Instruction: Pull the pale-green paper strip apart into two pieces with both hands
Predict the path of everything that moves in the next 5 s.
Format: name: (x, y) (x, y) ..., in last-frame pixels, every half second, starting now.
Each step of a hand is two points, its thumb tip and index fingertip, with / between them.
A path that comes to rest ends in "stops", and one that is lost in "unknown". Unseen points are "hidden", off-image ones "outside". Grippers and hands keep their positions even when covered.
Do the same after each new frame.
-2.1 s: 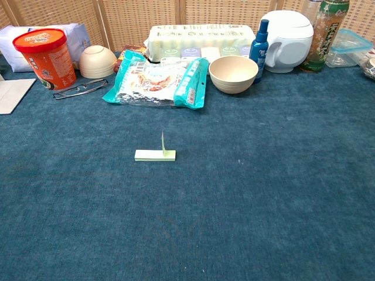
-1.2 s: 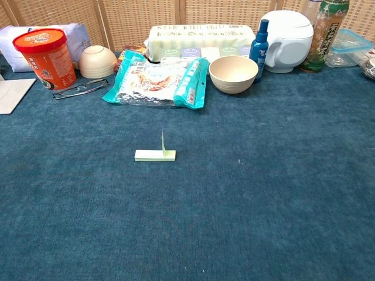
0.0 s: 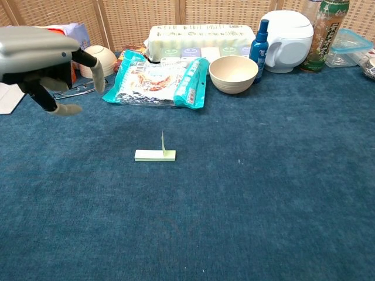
left robot hand: (80, 109)/(100, 91) (99, 140)/(118, 114) (116, 153)/(135, 128) (129, 158)/(144, 137) (135, 161)/(145, 143) (137, 162)/(146, 146) (138, 163)/(146, 147) (140, 163)/(148, 148) (141, 162)/(147, 149) (142, 162)/(146, 150) (141, 157)/(147, 145)

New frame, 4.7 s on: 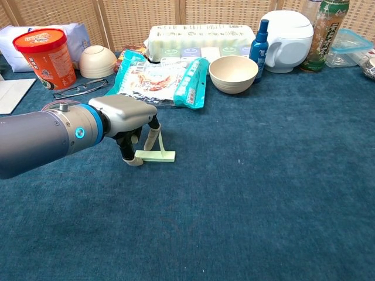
pale-green sticky note pad: (155, 156) (155, 150) (128, 123) (80, 107) (50, 105) (63, 104) (90, 101) (105, 87) (120, 86) (134, 90) (149, 94)
pale-green paper strip: (163, 148) (165, 145) (136, 118) (85, 99) (54, 96) (68, 97) (96, 96) (113, 82) (130, 82) (144, 86) (160, 91)
left robot hand: (142, 162)/(146, 150) (141, 154)/(147, 142) (112, 127)/(119, 114) (64, 111)/(72, 97) (34, 109)/(45, 92) (46, 106)/(61, 88) (72, 99)/(88, 81) (87, 85)/(101, 70) (103, 84)/(116, 71) (116, 87)/(129, 75) (131, 91)/(145, 79)
right robot hand: outside outside outside outside (374, 102)/(360, 59) (348, 103)/(331, 55) (309, 102)/(289, 47) (288, 92)/(269, 43) (265, 97)/(244, 67) (243, 91)/(227, 72) (221, 87)/(205, 69)

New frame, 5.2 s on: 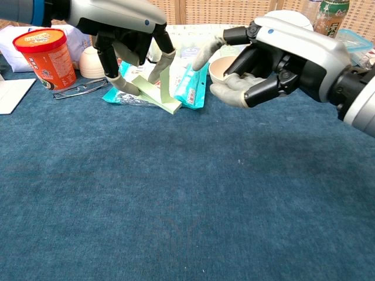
pale-green sticky note pad: (156, 95) (168, 98) (171, 97) (171, 100) (168, 102) (169, 103) (169, 104) (168, 104) (166, 105) (169, 103) (171, 104)
pale-green paper strip: (167, 93) (180, 95) (183, 94) (178, 96) (176, 98) (176, 99) (174, 100) (173, 101) (173, 102) (177, 100) (182, 102)
left robot hand: (138, 93)/(152, 81) (151, 95)/(164, 84) (154, 94)/(166, 83) (154, 97)/(167, 85) (150, 98)/(164, 87) (152, 100)/(165, 88) (152, 101)/(165, 89) (151, 101)/(165, 89) (148, 102)/(162, 90) (152, 100)/(165, 88) (154, 101)/(166, 89)
right robot hand: (212, 88)/(195, 68) (203, 88)/(189, 76) (204, 94)/(193, 84) (196, 96)/(182, 82) (198, 95)/(182, 78) (194, 97)/(177, 81) (192, 97)/(174, 81) (191, 98)/(173, 79) (194, 95)/(177, 72) (190, 105)/(173, 81) (191, 104)/(178, 91)

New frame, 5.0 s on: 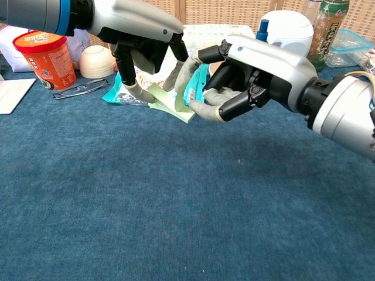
pale-green sticky note pad: (171, 104) (172, 105) (171, 108) (172, 109) (166, 109) (158, 110) (145, 111) (125, 111) (108, 110) (101, 118) (121, 130)
pale-green paper strip: (182, 102) (183, 104) (185, 106) (186, 104) (185, 104) (183, 103) (196, 104) (225, 109) (264, 161) (274, 178) (274, 178)
left robot hand: (154, 101)/(166, 89) (155, 102)/(168, 91) (154, 105)/(168, 94) (154, 106)/(168, 95) (149, 108)/(162, 97) (141, 112)/(153, 101) (129, 114)/(139, 102) (110, 111)/(120, 100) (94, 109)/(103, 98) (90, 104)/(104, 94) (71, 98)/(84, 81)
right robot hand: (191, 104)/(178, 91) (186, 104)/(178, 96) (182, 103)/(179, 99) (180, 101)/(179, 97) (180, 101)/(179, 98) (185, 104)/(183, 101) (198, 104)/(197, 101) (224, 105)/(222, 101) (260, 107)/(245, 70) (280, 98)/(263, 51) (299, 89)/(282, 41)

